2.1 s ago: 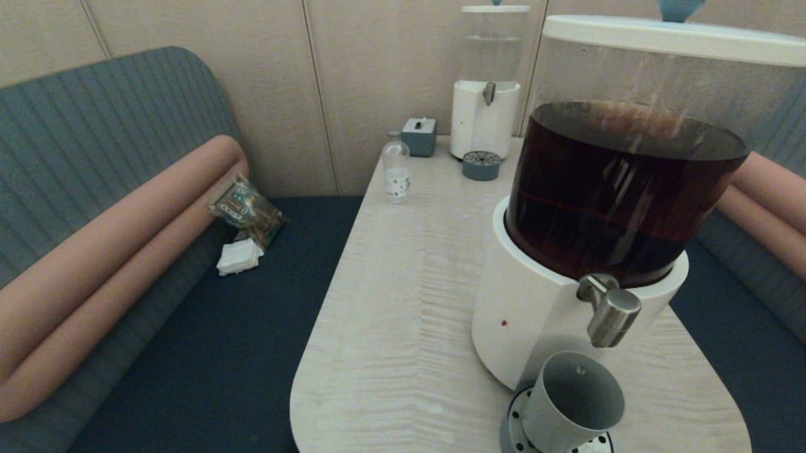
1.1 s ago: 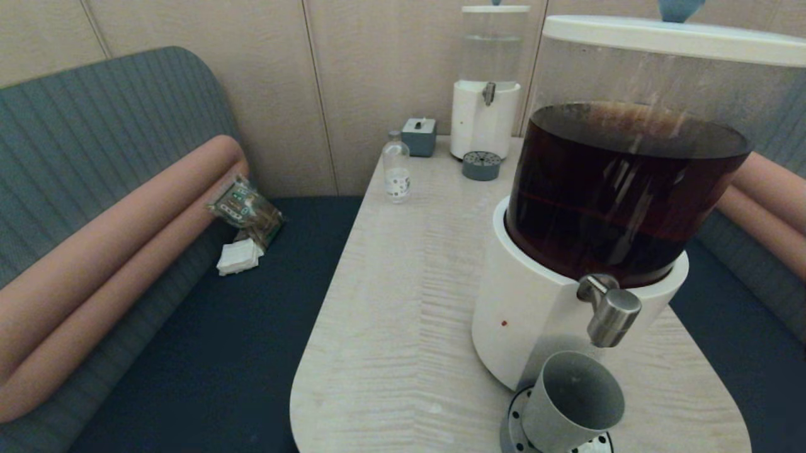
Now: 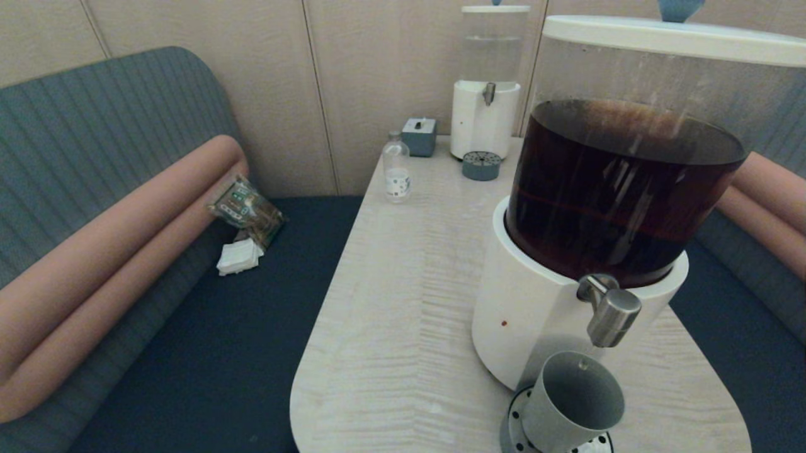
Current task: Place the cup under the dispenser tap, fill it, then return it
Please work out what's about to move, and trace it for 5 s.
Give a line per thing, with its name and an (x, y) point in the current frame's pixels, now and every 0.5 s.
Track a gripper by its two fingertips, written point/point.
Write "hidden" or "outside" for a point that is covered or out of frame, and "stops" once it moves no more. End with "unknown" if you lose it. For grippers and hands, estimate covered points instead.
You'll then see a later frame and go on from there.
robot's left gripper: outside outside outside outside outside (374, 65)/(375, 65) (440, 208)/(441, 209) (487, 251)/(488, 253) (539, 272)/(540, 274) (564, 288)/(565, 290) (579, 287)/(579, 289)

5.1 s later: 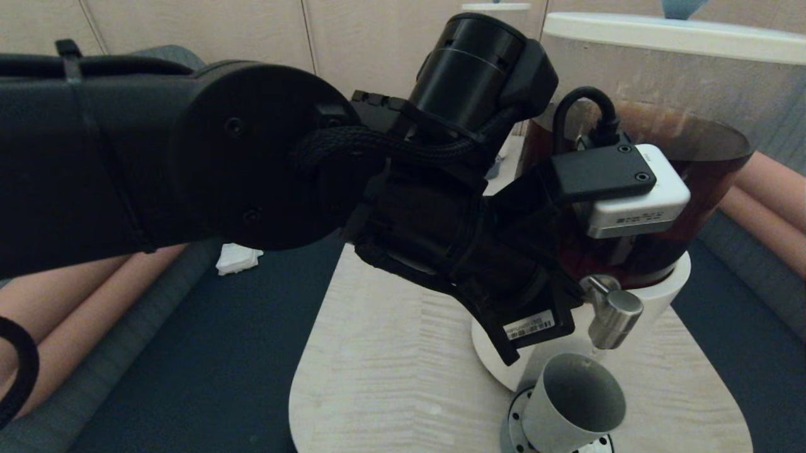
robot's left gripper: (580, 288)/(580, 290) (589, 282)/(589, 284) (604, 274)/(605, 276) (614, 270)/(614, 271) (610, 267)/(611, 269) (480, 239)/(480, 241) (240, 184)/(241, 185) (263, 349)/(262, 351) (325, 317)/(325, 319) (368, 308)/(368, 309) (399, 319)/(403, 349)

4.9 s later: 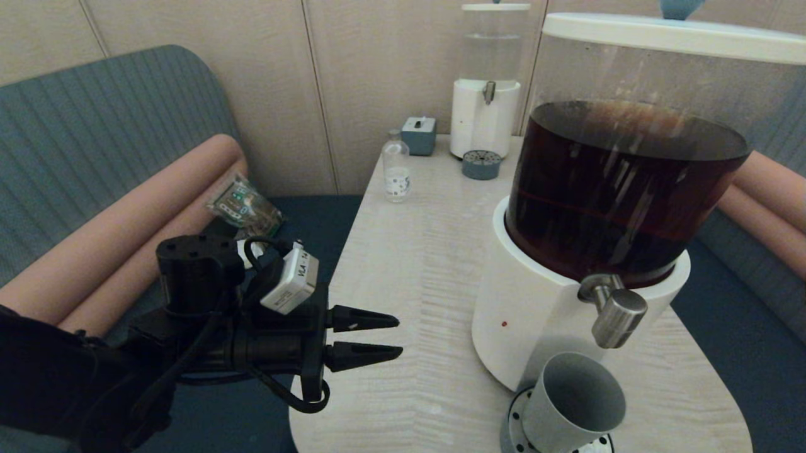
robot's left gripper: (396, 320)/(399, 343) (432, 331)/(438, 399) (472, 342)/(483, 432) (484, 359)/outside (505, 372)/outside (525, 385)/outside (529, 378)/outside (534, 372)/outside (549, 376)/outside (564, 377)/outside (569, 379)/outside

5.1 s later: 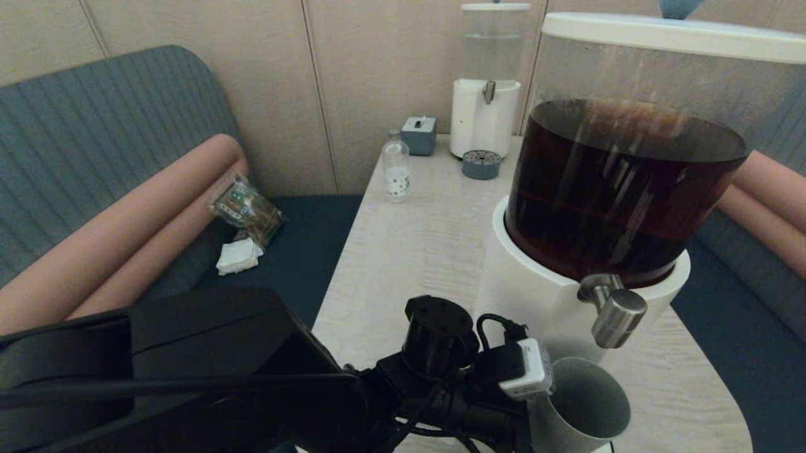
gray cup: (577, 410) (577, 410) (583, 416) (552, 396) (495, 359) (438, 321) (390, 266) (375, 240) (381, 256) (382, 264) (383, 265)
robot's left gripper: (572, 379)/outside (583, 383)/outside (587, 391)/outside (588, 393)/outside (562, 393)/outside (470, 320)/(495, 368) (385, 234)/(410, 257) (384, 224)/(406, 239) (387, 245)/(407, 259) (387, 251)/(407, 264) (383, 248)/(410, 267)

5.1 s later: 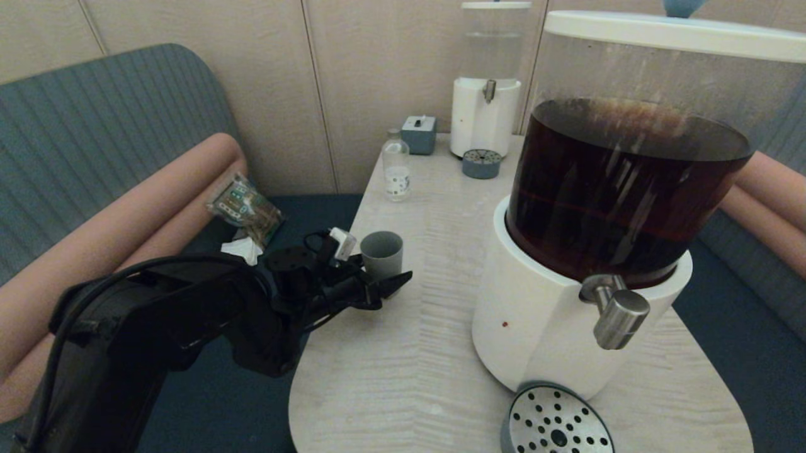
robot's left gripper: (381, 250)/(410, 270) (365, 270)/(397, 294) (344, 266)/(382, 297) (308, 258)/(332, 276) (177, 158)/(178, 159) outside outside outside outside stops

